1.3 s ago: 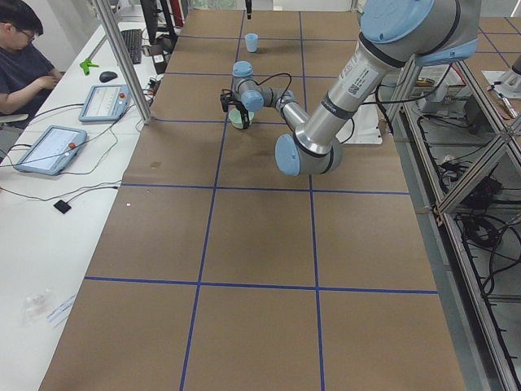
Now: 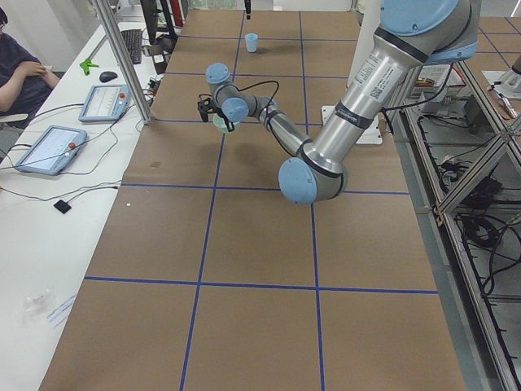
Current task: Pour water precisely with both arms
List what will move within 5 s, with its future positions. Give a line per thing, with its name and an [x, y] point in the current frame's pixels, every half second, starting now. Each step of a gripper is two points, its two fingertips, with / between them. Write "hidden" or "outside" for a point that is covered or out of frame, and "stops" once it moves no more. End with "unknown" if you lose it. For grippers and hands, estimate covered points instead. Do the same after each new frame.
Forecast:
pale green bowl: [225, 121] [238, 164] [251, 206] [258, 226] [260, 231] stops
robot's left gripper: [232, 132]/[231, 132] [240, 180]/[240, 179] [256, 223]/[256, 222] [261, 239]/[261, 238] [259, 248]/[257, 232] [243, 248]/[243, 225] [207, 247]/[213, 223] [208, 265]/[215, 238] [220, 280]/[226, 252] [221, 287]/[227, 258] [220, 287]/[227, 258]
robot's right gripper: [250, 19]/[249, 12] [251, 19]/[250, 12] [251, 19]/[251, 12] [252, 20]/[251, 13] [253, 20]/[251, 13] [254, 18]/[252, 11] [253, 14]/[252, 7] [253, 13]/[252, 6] [253, 10]/[253, 4] [256, 9]/[255, 4] [259, 10]/[259, 4]

